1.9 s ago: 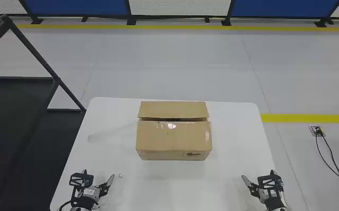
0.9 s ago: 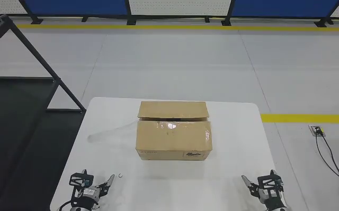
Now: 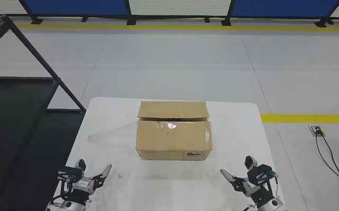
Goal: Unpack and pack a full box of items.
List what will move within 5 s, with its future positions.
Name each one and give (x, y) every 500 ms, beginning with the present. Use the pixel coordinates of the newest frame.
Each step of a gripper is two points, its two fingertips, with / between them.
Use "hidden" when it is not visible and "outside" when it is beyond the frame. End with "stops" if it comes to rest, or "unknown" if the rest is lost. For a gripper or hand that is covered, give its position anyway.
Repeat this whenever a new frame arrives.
robot's left gripper: (79, 161)/(112, 166) (83, 157)/(114, 161) (86, 143)/(117, 148) (93, 138)/(122, 144) (98, 135)/(124, 142) (97, 138)/(122, 145) (97, 138)/(121, 144) (102, 138)/(126, 147) (114, 146)/(138, 161) (117, 148)/(142, 163) (118, 148)/(142, 163)
robot's right gripper: (219, 172)/(249, 157) (220, 166)/(245, 153) (215, 153)/(231, 139) (210, 143)/(223, 133) (211, 130)/(215, 123) (211, 131)/(209, 124) (218, 146)/(210, 131) (213, 171)/(205, 147) (210, 180)/(203, 156) (217, 151)/(205, 143) (211, 144)/(202, 142)

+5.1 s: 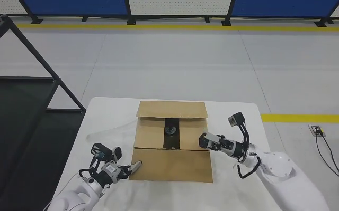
brown cardboard box: (172, 136) (172, 136) (172, 136) (172, 136) (172, 134) (172, 132) (170, 134) (168, 138) stops
round silver part with holes: (170, 130) (170, 130) (170, 130) (170, 130) (170, 130) (170, 130) (169, 131) (168, 133) (167, 136) stops
robot's left gripper: (118, 149)/(142, 164) (119, 150)/(143, 165) (120, 151)/(144, 166) (120, 151)/(144, 166) (119, 154)/(143, 169) (118, 155)/(142, 170) (117, 155)/(141, 169) (117, 155)/(141, 169) (118, 157)/(142, 173) (100, 150)/(123, 158) (104, 147)/(130, 151)
robot's right gripper: (206, 135)/(200, 138) (196, 112)/(194, 123) (194, 95)/(194, 106) (192, 94)/(193, 105) (191, 75)/(195, 89) (182, 74)/(194, 88) (175, 79)/(190, 93) (169, 85)/(185, 98) (166, 87)/(181, 100) (171, 81)/(179, 95) (174, 88)/(174, 99)

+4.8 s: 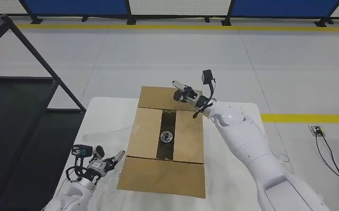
robot's left gripper: (99, 148)/(125, 152) (110, 148)/(136, 154) (97, 147)/(123, 150) (90, 146)/(115, 146) (88, 148)/(112, 147) (91, 148)/(115, 149) (85, 151)/(108, 152) (83, 152)/(107, 153) (79, 150)/(103, 150) (90, 150)/(113, 154) (87, 148)/(111, 147)
robot's right gripper: (174, 82)/(176, 94) (173, 99)/(175, 108) (168, 105)/(174, 113) (159, 120)/(169, 126) (151, 120)/(162, 128) (150, 106)/(155, 118) (134, 102)/(140, 113) (130, 106)/(137, 116) (121, 104)/(126, 116) (110, 109)/(122, 118) (111, 108)/(120, 115)

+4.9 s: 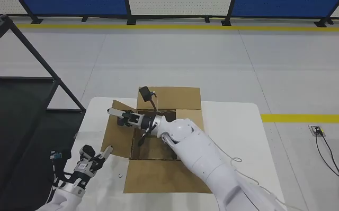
robot's left gripper: (88, 147)/(112, 147) (83, 153)/(107, 149) (81, 154)/(106, 149) (82, 152)/(107, 148) (82, 152)/(106, 148) (82, 152)/(106, 149) (82, 152)/(106, 149) (83, 151)/(107, 148) (80, 149)/(105, 146) (70, 140)/(99, 140) (83, 122)/(114, 132)
robot's right gripper: (109, 110)/(120, 117) (132, 98)/(133, 103) (148, 96)/(145, 102) (123, 118)/(131, 124) (108, 126)/(124, 133) (109, 129)/(126, 135) (108, 129)/(127, 136) (106, 130)/(125, 136) (109, 124)/(123, 128) (129, 114)/(134, 117) (162, 112)/(158, 109)

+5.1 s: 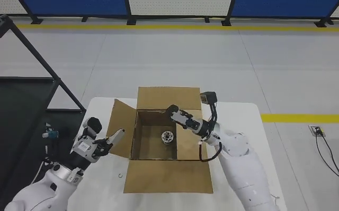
robot's left gripper: (95, 119)/(125, 132) (155, 131)/(177, 138) (157, 132)/(179, 135) (167, 133)/(185, 129) (178, 128)/(192, 123) (188, 122)/(203, 121) (203, 118)/(222, 117) (200, 115)/(218, 115) (174, 122)/(188, 126) (153, 138)/(163, 144) (140, 142)/(150, 149)
robot's right gripper: (173, 116)/(167, 110) (221, 134)/(208, 119) (223, 135)/(210, 121) (224, 153)/(211, 133) (217, 163)/(207, 140) (201, 173)/(195, 147) (186, 178)/(190, 152) (192, 158)/(202, 142) (202, 143)/(216, 136) (208, 133)/(224, 133) (204, 132)/(223, 135)

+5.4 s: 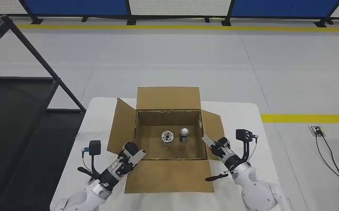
robot's left gripper: (134, 144)/(144, 152) (127, 146)/(135, 155) (127, 148)/(134, 157) (121, 151)/(125, 160) (116, 153)/(117, 160) (119, 155)/(121, 165) (126, 159)/(129, 172) (126, 162)/(130, 175) (126, 163)/(130, 176) (127, 163)/(132, 176) (132, 163)/(137, 175)
robot's right gripper: (202, 136)/(221, 140) (194, 143)/(212, 144) (197, 134)/(217, 135) (163, 124)/(187, 117) (158, 129)/(183, 119) (160, 137)/(186, 120) (163, 141)/(188, 122) (168, 142)/(189, 123) (173, 139)/(185, 129) (173, 130)/(180, 124) (175, 130)/(184, 124)

